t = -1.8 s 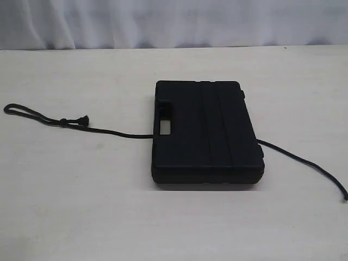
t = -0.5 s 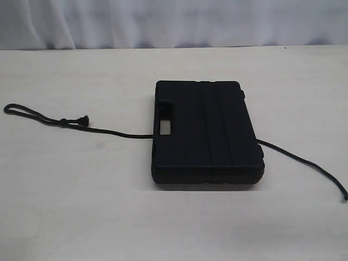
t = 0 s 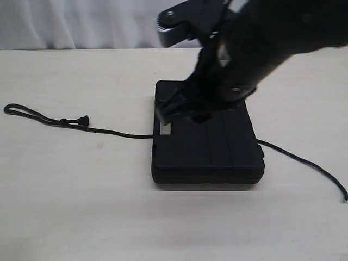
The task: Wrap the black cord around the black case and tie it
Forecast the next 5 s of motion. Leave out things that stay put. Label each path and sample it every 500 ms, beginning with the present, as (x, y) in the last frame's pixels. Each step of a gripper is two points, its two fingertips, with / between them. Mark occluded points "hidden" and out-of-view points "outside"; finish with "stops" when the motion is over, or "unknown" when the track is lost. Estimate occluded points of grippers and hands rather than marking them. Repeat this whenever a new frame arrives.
black plastic case: (206, 132) (206, 132) (206, 132) (206, 132) (207, 131) (207, 124) (205, 118) (192, 115) (202, 112) (210, 108) (213, 106)
black cord with loop: (152, 136) (152, 136) (152, 136) (152, 136) (152, 136) (148, 136) (142, 137) (129, 141) (130, 140) (132, 138) (134, 138)
robot's right gripper: (190, 112)/(218, 97) (128, 117)/(151, 107) (136, 121)/(157, 113) (143, 127)/(162, 119) (151, 129)/(162, 124) (155, 126)/(163, 122) (154, 95)/(165, 91) (160, 66)/(172, 61) (182, 58)/(195, 55) (196, 55)/(208, 50) (202, 56)/(214, 54)

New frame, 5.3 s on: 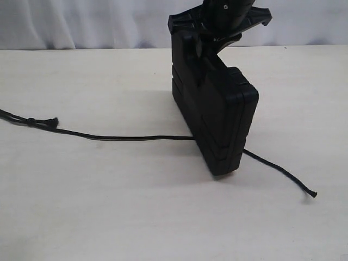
black cord with loop: (134, 138) (134, 138) (134, 138) (134, 138) (134, 138) (134, 138) (135, 138) (136, 138) (138, 137) (141, 139) (159, 148)
robot's left gripper: outside outside outside outside outside (23, 56)/(23, 56) outside (32, 112)/(33, 135) (37, 106)/(34, 129) (37, 121)/(36, 126) (82, 128)/(82, 132)
robot's right gripper: (199, 56)/(211, 55) (201, 55)/(214, 54) (202, 55)/(214, 54) (206, 54)/(218, 52) stops

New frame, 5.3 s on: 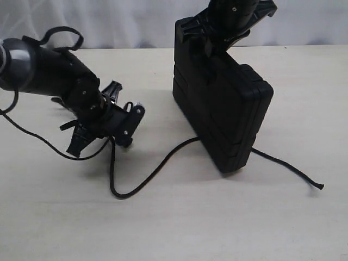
black cord with loop: (170, 154) (172, 152) (174, 151) (175, 151) (175, 151) (181, 142) (185, 141) (185, 132) (188, 131) (191, 133) (193, 129)
robot's left gripper: (109, 129)/(106, 134) (133, 120)/(117, 139) (99, 119)/(123, 128) (110, 138)/(127, 140) (115, 137)/(131, 137) (122, 128)/(127, 131) (121, 113)/(125, 117) (137, 99)/(141, 104) (133, 100)/(136, 105) (149, 97)/(152, 102) (150, 88)/(153, 95)

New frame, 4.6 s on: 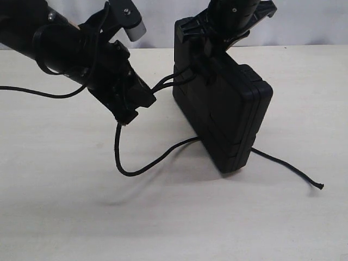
black plastic case: (220, 104) (220, 104) (220, 104) (219, 104) (218, 103) (215, 102) (209, 102) (207, 101) (208, 100) (210, 99) (212, 98)
black cord with loop: (191, 134) (193, 128) (194, 131) (196, 131) (200, 127) (202, 122) stops
robot's left gripper: (149, 96)/(152, 102) (150, 82)/(153, 89) (154, 99)/(156, 105) (159, 97)/(162, 101) (171, 88)/(175, 92) (175, 75)/(180, 78) (177, 80)/(181, 83) stops
robot's right gripper: (208, 56)/(220, 52) (208, 56)/(219, 53) (207, 56)/(218, 53) (207, 56)/(218, 53) (202, 58)/(214, 55) (198, 59)/(210, 56) (187, 63)/(198, 61) (176, 76)/(194, 73) (177, 71)/(198, 66) (186, 48)/(208, 40) (238, 70)/(249, 65)

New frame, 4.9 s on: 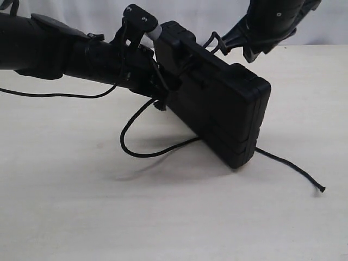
black plastic case: (214, 97) (203, 102) (204, 102) (198, 106) (193, 111) (191, 111) (191, 110) (180, 121) (168, 131) (156, 142) (155, 146)
black cord with loop: (203, 121) (201, 119) (202, 115) (199, 117) (195, 118) (195, 119) (195, 120) (188, 129) (181, 137) (174, 145) (172, 147)
robot's left gripper: (177, 80)/(181, 84) (178, 78)/(182, 81) (183, 65)/(195, 78) (167, 60)/(175, 83) (155, 103)/(159, 112) (160, 86)/(161, 87) (160, 86)/(161, 87) (161, 86)/(161, 87) (153, 79)/(161, 101) (144, 56)/(153, 83) (119, 99)/(133, 117)
robot's right gripper: (245, 57)/(262, 49) (218, 81)/(220, 80) (214, 78)/(216, 78) (213, 79)/(215, 78) (213, 80)/(215, 80) (210, 72)/(215, 69) (210, 77)/(217, 51) (207, 80)/(208, 61) (213, 65)/(213, 63) (221, 56)/(222, 54) (229, 70)/(231, 69)

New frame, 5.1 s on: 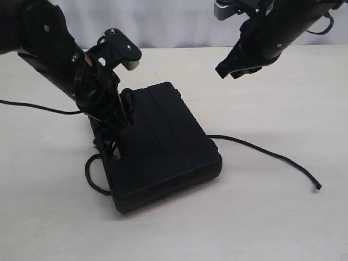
black cord with loop: (171, 147) (173, 145) (175, 143) (177, 141) (179, 142) (176, 144) (164, 134) (178, 138) (181, 139) stops
robot's left gripper: (116, 109)/(130, 127) (129, 118)/(130, 119) (138, 93)/(138, 94) (162, 102)/(162, 103) (157, 106)/(163, 117) (155, 115)/(160, 127) (168, 129)/(169, 142) (178, 133)/(177, 146) stops
robot's right gripper: (234, 74)/(237, 73) (250, 92)/(264, 88) (267, 135)/(282, 123) (271, 151)/(284, 137) (265, 165)/(276, 150) (261, 154)/(263, 153) (221, 97)/(222, 98) (189, 58)/(190, 59) (235, 62)/(252, 69) (281, 123)/(296, 144) (251, 115)/(263, 134)

